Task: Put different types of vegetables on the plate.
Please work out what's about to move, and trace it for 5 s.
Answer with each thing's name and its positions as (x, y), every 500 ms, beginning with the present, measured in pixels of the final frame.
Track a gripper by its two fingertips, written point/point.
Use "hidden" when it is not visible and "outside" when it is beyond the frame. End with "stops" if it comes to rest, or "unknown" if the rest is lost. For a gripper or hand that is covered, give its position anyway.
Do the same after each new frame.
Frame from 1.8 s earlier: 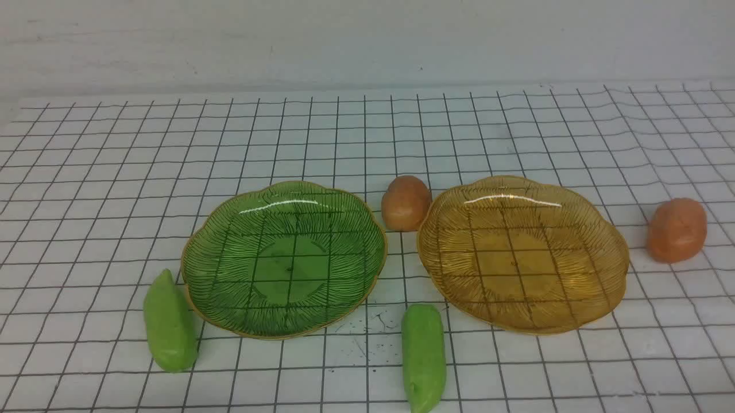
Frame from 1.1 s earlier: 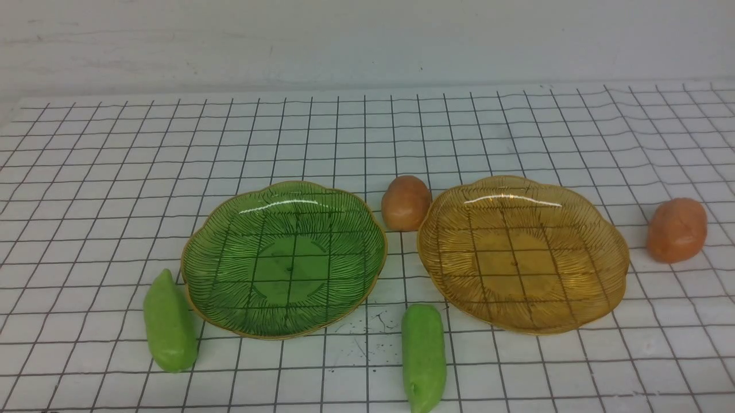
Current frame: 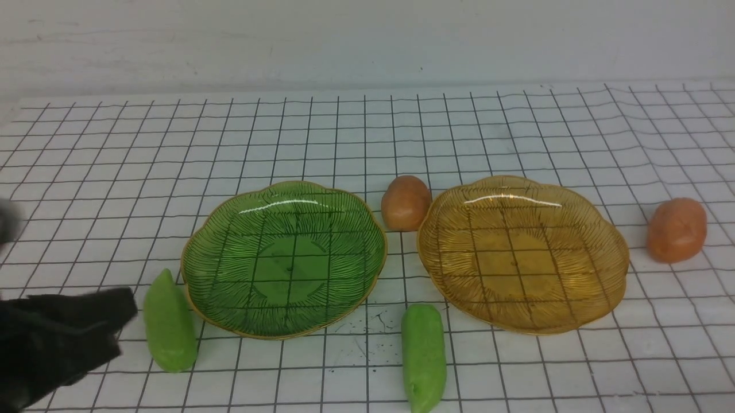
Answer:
green gourd: (170, 322) (170, 322) (171, 322) (170, 324) (200, 282) (234, 240) (241, 248) (248, 256) (245, 266) stops
green gourd: (424, 357) (424, 357) (424, 357) (424, 357) (424, 357) (425, 355) (434, 346) (442, 338) (363, 278) (305, 278) (294, 278)
robot's left gripper: (153, 331)/(153, 331) (152, 305)/(153, 305) (138, 312)/(178, 309) (147, 337)/(190, 334) (113, 330)/(152, 331) (225, 245)/(258, 254) (231, 238)/(285, 251) (219, 222)/(220, 223) (219, 202)/(219, 202) (273, 200)/(273, 200) (389, 160)/(392, 161)
robot's right gripper: outside outside (707, 367)/(707, 367) (675, 329)/(675, 329) (634, 369)/(634, 369) (480, 389)/(487, 386) (412, 361)/(461, 356) (427, 352)/(460, 350) (319, 253)/(351, 254) (363, 223)/(400, 215) (698, 146)/(698, 146)

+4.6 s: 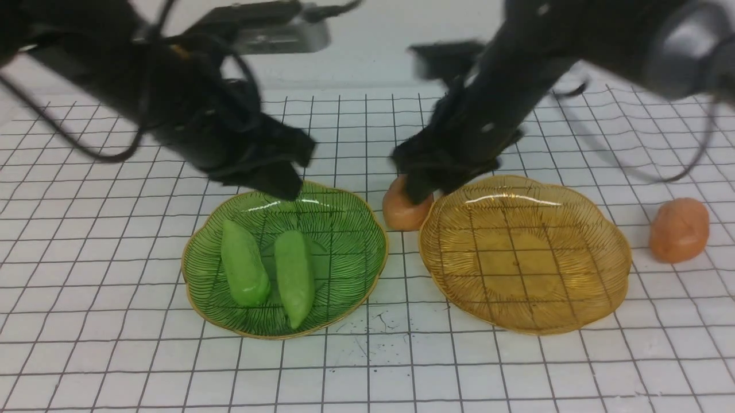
brown potato: (407, 203) (407, 203) (407, 203) (414, 208) (433, 222) (452, 235) (467, 244) stops
brown potato: (678, 229) (678, 229) (678, 229) (678, 229) (679, 229) (679, 229) (644, 223) (575, 225) (566, 244) (563, 254) (571, 255)
robot's left gripper: (300, 188)/(300, 188) (392, 157)/(399, 159) (387, 177)/(434, 188) (387, 183)/(421, 188) (471, 160)/(509, 169) (463, 214)/(508, 230) (475, 143)/(480, 145) outside (253, 101)/(253, 101) (151, 222)/(151, 222) (123, 240)/(123, 240)
robot's right gripper: (420, 190)/(445, 182) (726, 152)/(726, 152) outside outside (709, 157)/outside (661, 210)/(714, 233) (658, 180)/(698, 197) (551, 215)/(592, 222) (585, 168)/(612, 171) outside outside

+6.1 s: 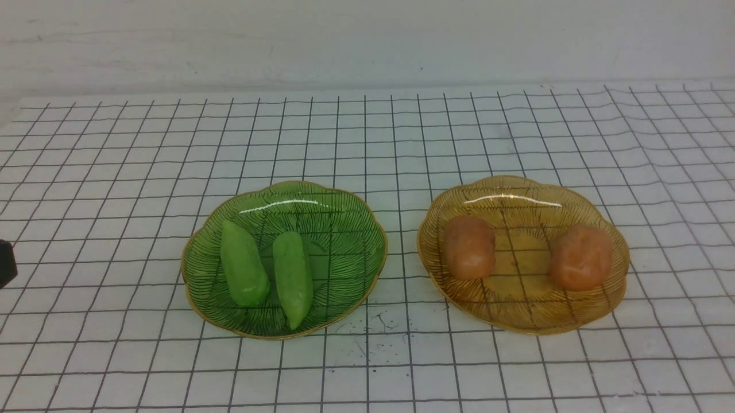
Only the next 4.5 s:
robot's left gripper: (4, 256)/(4, 256) (14, 353)/(14, 353) outside stops

